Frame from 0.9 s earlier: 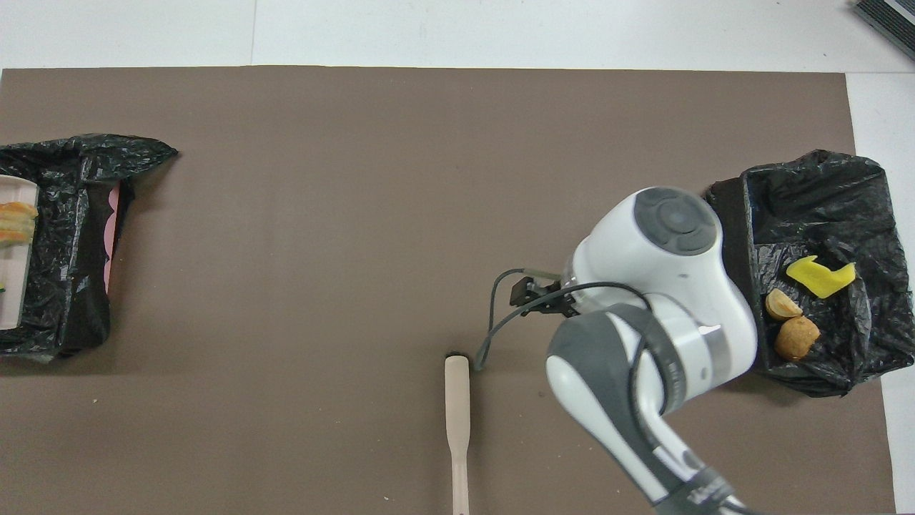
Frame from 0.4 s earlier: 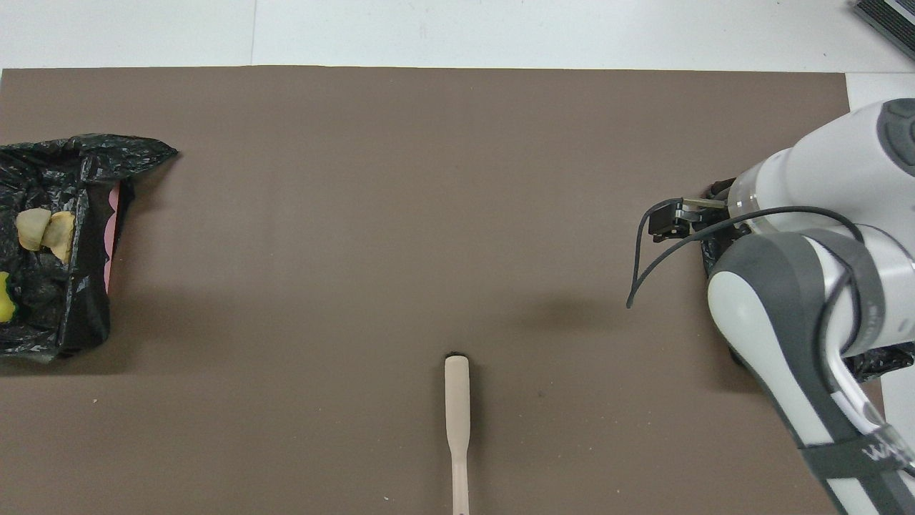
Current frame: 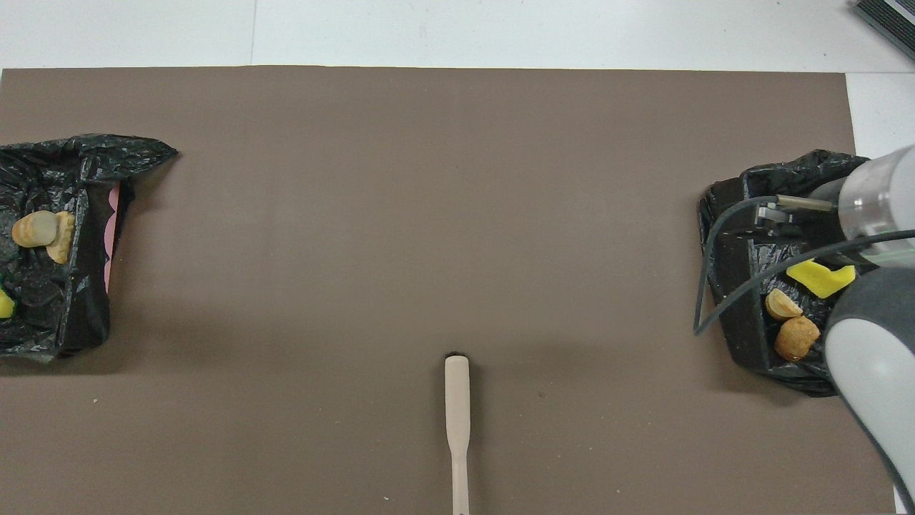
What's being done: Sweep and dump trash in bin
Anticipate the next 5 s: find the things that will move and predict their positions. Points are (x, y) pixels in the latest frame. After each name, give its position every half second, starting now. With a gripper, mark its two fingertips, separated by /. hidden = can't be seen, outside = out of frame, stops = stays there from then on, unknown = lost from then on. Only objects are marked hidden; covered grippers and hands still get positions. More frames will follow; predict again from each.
beige dustpan: hidden hidden (13, 186) (81, 180) (221, 184) (330, 202) (378, 201) (398, 197) (419, 208) (427, 219) (427, 219)
robot's left gripper: outside outside outside outside (116, 223)/(107, 199) (256, 274)/(242, 256) (323, 272)/(306, 261) (375, 277)/(356, 272) (419, 279)/(401, 277) (434, 285)/(403, 285) (402, 245)/(348, 252)
robot's right gripper: (807, 246)/(729, 231) (857, 241)/(770, 224) (881, 247)/(794, 227) (883, 247)/(796, 231) (881, 249)/(794, 234) (865, 248)/(780, 238) (863, 248)/(779, 238) (863, 248)/(779, 238) (866, 248)/(782, 237) (883, 249)/(799, 235) (878, 248)/(793, 236)

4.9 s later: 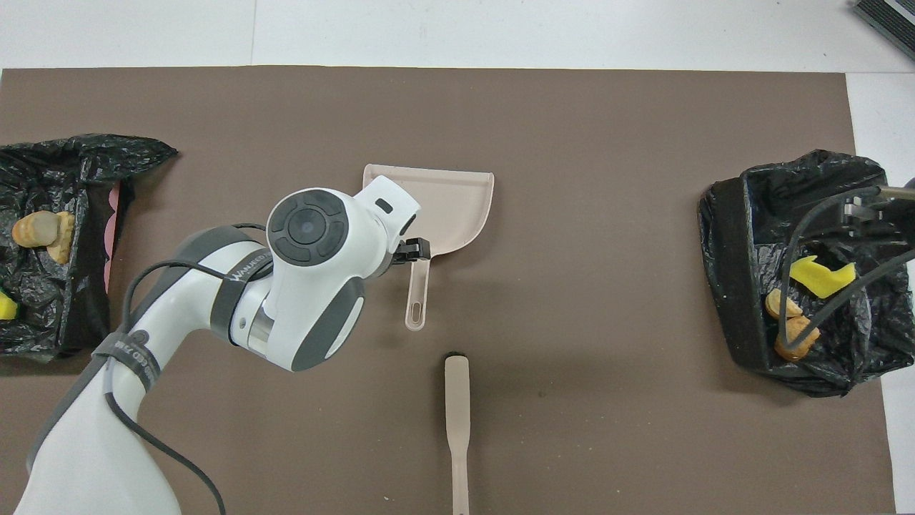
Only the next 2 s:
robot's left gripper: (411, 252)/(357, 258) (339, 210)/(282, 217) (211, 189)/(145, 188) (117, 202)/(41, 207) (96, 236)/(15, 242)

